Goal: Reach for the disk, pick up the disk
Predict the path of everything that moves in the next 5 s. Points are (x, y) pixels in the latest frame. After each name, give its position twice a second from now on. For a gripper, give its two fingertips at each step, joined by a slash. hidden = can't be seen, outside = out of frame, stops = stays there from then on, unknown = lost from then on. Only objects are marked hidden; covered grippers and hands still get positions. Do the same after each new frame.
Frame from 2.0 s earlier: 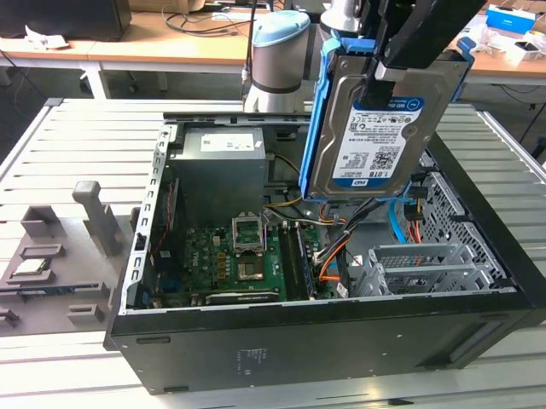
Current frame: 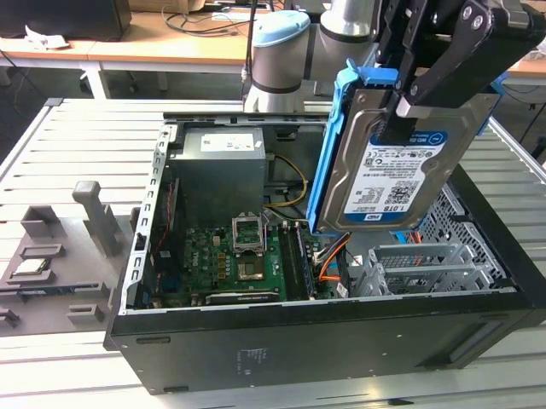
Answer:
hard disk in blue caddy: (396, 153) (405, 153) (415, 153) (423, 154) (430, 154) (438, 154) (445, 157) (453, 161) (460, 164) (467, 166) (473, 167)
black robot gripper: (393, 141)/(389, 128) (404, 142)/(400, 128) (415, 142)/(410, 129) (425, 142)/(419, 129) (433, 143)/(427, 129) (441, 143)/(435, 130) (449, 147)/(443, 134) (458, 151)/(451, 138) (466, 155)/(459, 142) (474, 158)/(467, 144) (481, 159)/(474, 145)

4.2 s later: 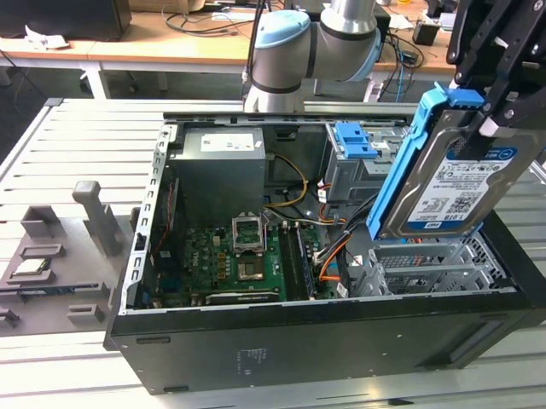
hard disk in blue caddy: (463, 165) (470, 166) (476, 167) (482, 168) (488, 169) (493, 170) (494, 175) (491, 180) (485, 185) (480, 190) (475, 195)
black robot gripper: (469, 157)/(462, 143) (477, 158)/(470, 144) (484, 159)/(477, 146) (492, 161)/(484, 147) (498, 162)/(490, 148) (503, 164)/(495, 150) (504, 169)/(497, 155) (501, 174)/(493, 160) (493, 180)/(485, 166) (488, 186)/(480, 172) (482, 191)/(475, 178)

